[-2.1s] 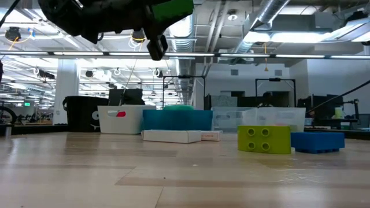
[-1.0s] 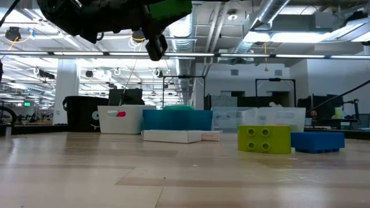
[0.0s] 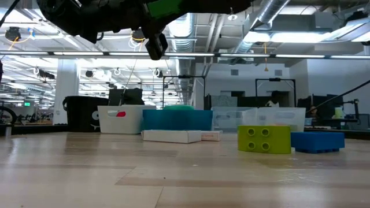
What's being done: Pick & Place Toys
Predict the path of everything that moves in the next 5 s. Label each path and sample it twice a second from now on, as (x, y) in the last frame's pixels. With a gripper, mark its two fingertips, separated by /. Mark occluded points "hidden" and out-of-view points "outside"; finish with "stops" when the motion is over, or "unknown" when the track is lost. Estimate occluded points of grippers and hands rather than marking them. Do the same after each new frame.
dark green toy block: (168, 5) (168, 5) (168, 4) (168, 5) (169, 6) (178, 12) (194, 22) (210, 32) (237, 57) (264, 91) hidden
robot's left gripper: (190, 8)/outside (190, 8)/outside (190, 8)/outside (190, 8)/outside (190, 9)/outside (190, 10)/outside (185, 5)/outside (155, 2)/outside (150, 25)/outside (148, 40)/(140, 14) (147, 35)/(137, 6)
robot's right gripper: (181, 11)/(187, 8) (181, 9)/(187, 5) (181, 9)/(186, 5) (180, 8)/(186, 2) (178, 2)/outside (179, 6)/(184, 3) (185, 10)/(189, 7) (224, 14)/(232, 9) (233, 54)/(241, 52) (269, 93)/(278, 92) (262, 95)/(276, 95)

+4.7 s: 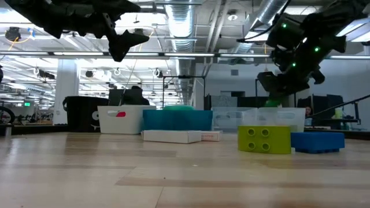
dark green toy block: (273, 104) hidden hidden hidden hidden hidden (283, 130) stops
lime green toy block: (264, 139) (264, 139) (264, 139) (264, 139) (262, 137) (260, 135) (190, 23) hidden hidden hidden hidden
robot's left gripper: (148, 38)/(140, 11) (144, 30)/outside (163, 42)/(144, 23) (207, 101)/(204, 96) (254, 137)/(251, 138) (256, 136)/(255, 135) (192, 19)/(189, 12) outside outside outside outside
robot's right gripper: (270, 97)/(281, 95) (251, 85)/(262, 88) (241, 25)/(242, 46) (238, 32)/(240, 48) (232, 44)/(237, 54) (221, 50)/(230, 58) outside outside outside outside outside

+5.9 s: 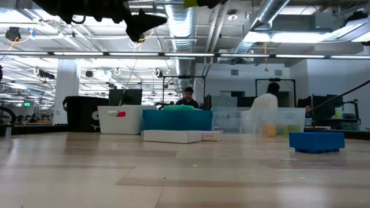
lime green toy block: (193, 1) (224, 59) (249, 94) (271, 114) (288, 129) stops
robot's left gripper: (166, 19)/outside (157, 44)/(151, 23) (154, 47)/(148, 26) (157, 40)/(150, 17) (158, 39)/(150, 17) (162, 14)/outside (164, 6)/outside (164, 7)/outside outside outside outside
robot's right gripper: (201, 5)/outside (212, 75)/(219, 72) (265, 84)/(273, 79) (275, 88)/(290, 81) (255, 86)/(264, 82) outside outside outside outside outside outside

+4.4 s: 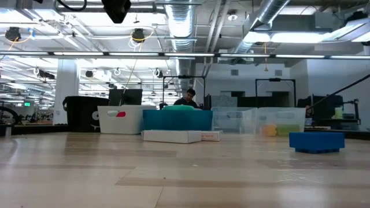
robot's left gripper: outside outside outside outside outside outside outside outside (146, 2)/outside outside outside

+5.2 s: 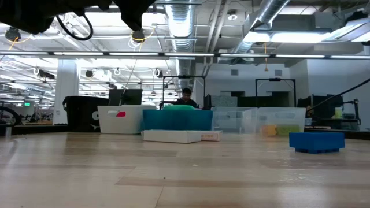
light blue toy block: hidden hidden hidden hidden hidden hidden hidden (126, 23) (122, 73) (114, 116) (114, 116)
robot's left gripper: outside outside outside outside outside outside (134, 5)/outside (133, 35)/(136, 32) (127, 85)/(131, 84) (128, 93)/(139, 90) (148, 81)/(147, 65)
robot's right gripper: outside outside outside outside outside outside outside (153, 45)/(174, 43) (122, 63)/(142, 63) (121, 64)/(137, 63) (115, 59)/(132, 60)

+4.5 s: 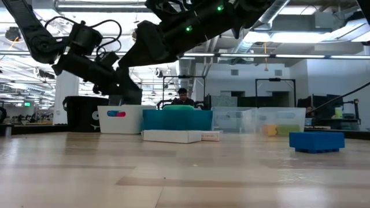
dark blue toy block: (317, 142) (317, 142) (317, 142) (317, 142) (317, 142) (317, 142) (317, 142) (317, 142) (309, 141) (282, 105) (250, 51)
robot's left gripper: (128, 93)/(139, 90) (148, 81)/(147, 65) (149, 60)/(139, 36) (141, 43)/(125, 11) (149, 29)/outside (189, 49)/(189, 21) (207, 77)/(215, 50) (215, 56)/(222, 22) (209, 47)/(212, 12) (207, 53)/(210, 20) (184, 38)/(184, 2)
robot's right gripper: (121, 64)/(137, 63) (115, 59)/(132, 60) (108, 44)/(128, 55) (115, 17)/(141, 47) outside/(188, 34) (324, 14)/(288, 42) (337, 75)/(306, 71) (350, 129)/(305, 110) (340, 150)/(315, 138) (313, 123)/(302, 118) (255, 50)/(254, 47)

